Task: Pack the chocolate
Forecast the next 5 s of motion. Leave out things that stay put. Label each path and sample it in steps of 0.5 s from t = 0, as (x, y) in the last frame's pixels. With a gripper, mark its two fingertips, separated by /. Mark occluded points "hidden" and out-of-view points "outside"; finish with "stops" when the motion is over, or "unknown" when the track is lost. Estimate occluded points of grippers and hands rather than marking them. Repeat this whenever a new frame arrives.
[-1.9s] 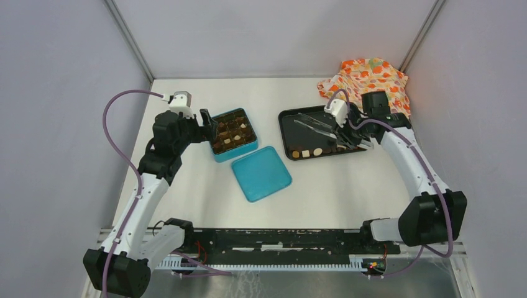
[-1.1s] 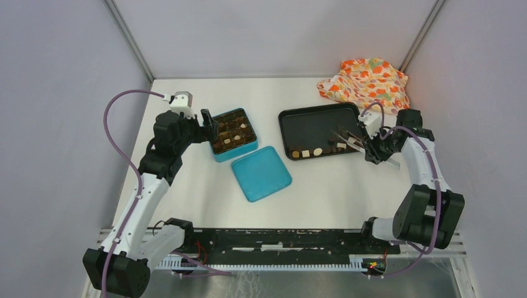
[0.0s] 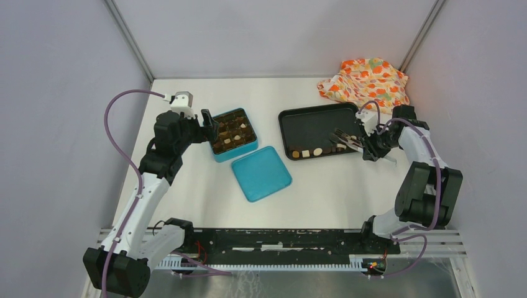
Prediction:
metal tongs: (363, 147) (360, 141) (325, 133) (286, 134) (274, 137) (270, 139) (270, 139) (270, 138) (273, 137) (291, 139) (302, 143)
dark chocolate piece: (333, 137) (328, 129) (289, 123) (249, 132) (238, 138) (235, 141) stops
robot's left gripper: (196, 124)/(218, 124) (196, 124)/(218, 124) (196, 124)/(218, 124) (195, 124)/(218, 124) (195, 124)/(217, 124) (195, 124)/(217, 124) (195, 124)/(217, 124) (195, 124)/(217, 124) (195, 124)/(217, 124) (196, 125)/(217, 125) (205, 139)/(217, 137)
robot's right gripper: (364, 158)/(369, 153) (362, 152)/(366, 148) (330, 141)/(332, 135) (291, 141)/(292, 135) (278, 144)/(279, 138) (277, 147)/(278, 141) (277, 147)/(278, 141) (277, 147)/(279, 140) (277, 145)/(278, 137) (286, 143)/(288, 136) (307, 155)/(310, 149)

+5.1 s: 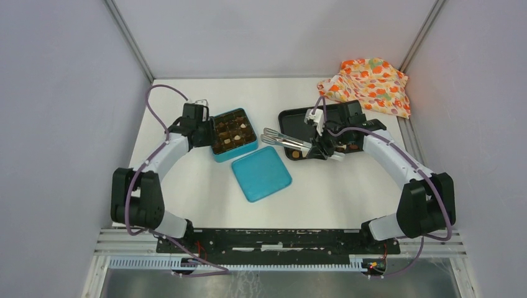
metal tongs: (301, 146) (301, 145) (301, 144) (301, 144) (303, 144) (304, 143) (307, 142) (319, 141) (338, 143) (347, 146) (337, 149)
teal chocolate box: (232, 135) (232, 135) (232, 137) (226, 128) (219, 121) (217, 119) (222, 123) (233, 135) (236, 141) stops
teal square lid: (261, 174) (261, 174) (265, 182) (268, 189) stops
dark chocolate piece: (235, 142) (235, 142) (233, 144) (226, 139) (221, 133) (220, 132) (224, 135) (233, 144) (236, 149) stops
robot's left gripper: (207, 142)/(216, 141) (209, 142)/(215, 141) (212, 143)/(212, 143) (201, 134)/(201, 134) (196, 128)/(196, 128) (193, 125)/(193, 125) (198, 126)/(198, 126) (213, 140)/(213, 140) (214, 140)/(217, 140) (195, 122)/(215, 120) (189, 131)/(211, 129)
robot's right gripper: (307, 156)/(309, 149) (306, 154)/(307, 147) (306, 154)/(307, 147) (306, 154)/(308, 147) (309, 153)/(311, 146) (310, 153)/(311, 146) (312, 151)/(315, 145) (319, 151)/(322, 145) (351, 151)/(355, 144) (352, 156)/(355, 150) (341, 159)/(343, 152)

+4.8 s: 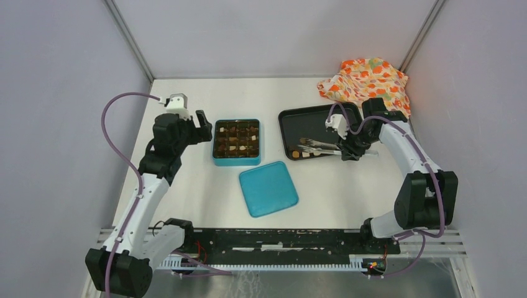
metal tongs: (338, 149) (336, 148) (334, 149) (334, 148) (333, 149) (331, 148) (330, 146) (325, 136) (294, 137) (262, 142) (263, 142)
brown chocolate piece: (300, 148) (300, 148) (300, 148) (300, 148) (300, 148) (298, 146) (298, 144) (292, 131) (260, 135) (226, 144) (226, 147)
robot's right gripper: (342, 158)/(345, 152) (340, 157)/(342, 151) (339, 158)/(341, 152) (338, 156)/(340, 150) (339, 158)/(341, 151) (337, 158)/(339, 152) (335, 154)/(337, 148) (331, 144)/(333, 138) (298, 137)/(300, 131) (270, 148)/(270, 142) (270, 150)/(270, 144)

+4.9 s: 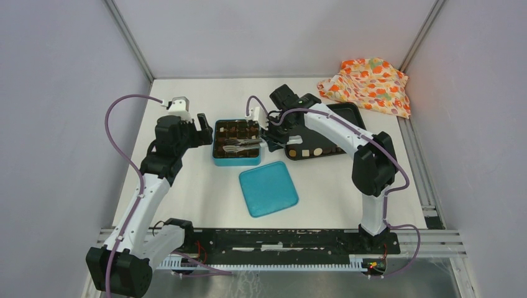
metal tongs: (262, 142) (268, 141) (273, 141) (285, 142) (308, 146) (331, 151) (330, 150) (327, 149) (326, 148) (327, 144) (302, 138)
round caramel chocolate: (292, 153) (292, 153) (292, 153) (292, 153) (292, 153) (292, 153) (292, 152) (291, 151) (292, 150) (293, 145) (266, 138)
robot's right gripper: (270, 150)/(270, 144) (270, 151)/(270, 144) (270, 151)/(271, 144) (305, 148)/(307, 141) (334, 152)/(337, 145) (339, 158)/(340, 151) (337, 156)/(338, 149) (334, 156)/(334, 149) (333, 155)/(334, 148) (333, 153)/(334, 147) (318, 141)/(320, 134)

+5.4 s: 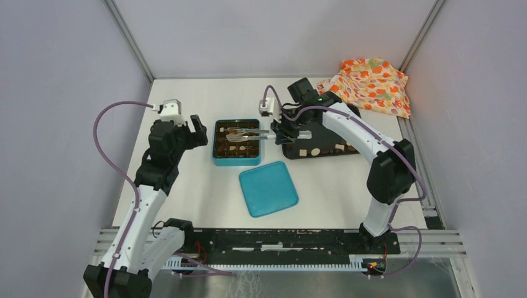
metal tongs: (268, 135) (252, 146) (252, 146) (262, 140) (274, 133) (339, 128) (390, 149) (389, 162) stops
round caramel chocolate: (231, 135) (217, 148) (218, 150) stops
robot's left gripper: (182, 130)/(204, 127) (177, 129)/(200, 125) (177, 129)/(200, 125) (177, 129)/(200, 125) (177, 129)/(200, 125) (186, 128)/(208, 127) (193, 129)/(215, 129) (197, 129)/(218, 130) (212, 133)/(232, 136) (246, 157)/(260, 158) (279, 173)/(295, 173)
robot's right gripper: (277, 142)/(277, 135) (260, 152)/(260, 147) (260, 153)/(261, 147) (260, 154)/(261, 147) (265, 150)/(266, 145) (345, 133)/(349, 130) (389, 160)/(394, 160) (382, 173)/(394, 173) (387, 163)/(405, 160) (332, 157)/(343, 137) (338, 152)/(354, 136)

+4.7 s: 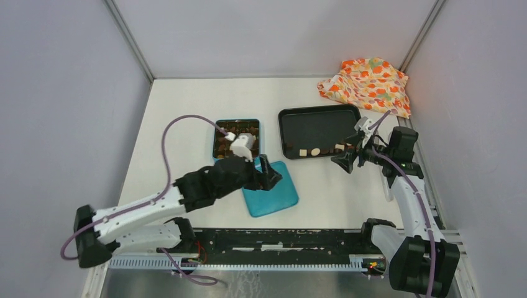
teal square lid: (268, 189) (268, 189) (268, 189) (266, 188) (263, 187) (260, 186) (257, 186) (258, 180) (266, 178) (275, 181) (281, 183)
robot's left gripper: (262, 173)/(281, 175) (290, 172)/(302, 172) (289, 177)/(298, 177) (290, 180)/(294, 180) (292, 181)/(292, 181) (283, 187)/(283, 187) (281, 183)/(281, 183) (278, 181)/(278, 181) (281, 182)/(281, 182) (286, 189)/(286, 189) (287, 188)/(287, 189)
robot's right gripper: (331, 158)/(343, 140) (339, 151)/(356, 137) (340, 152)/(357, 138) (340, 152)/(357, 139) (340, 152)/(357, 139) (338, 153)/(355, 140) (332, 157)/(345, 141) (321, 186)/(319, 160) (302, 184)/(292, 163) (294, 180)/(288, 169) (295, 181)/(293, 179)

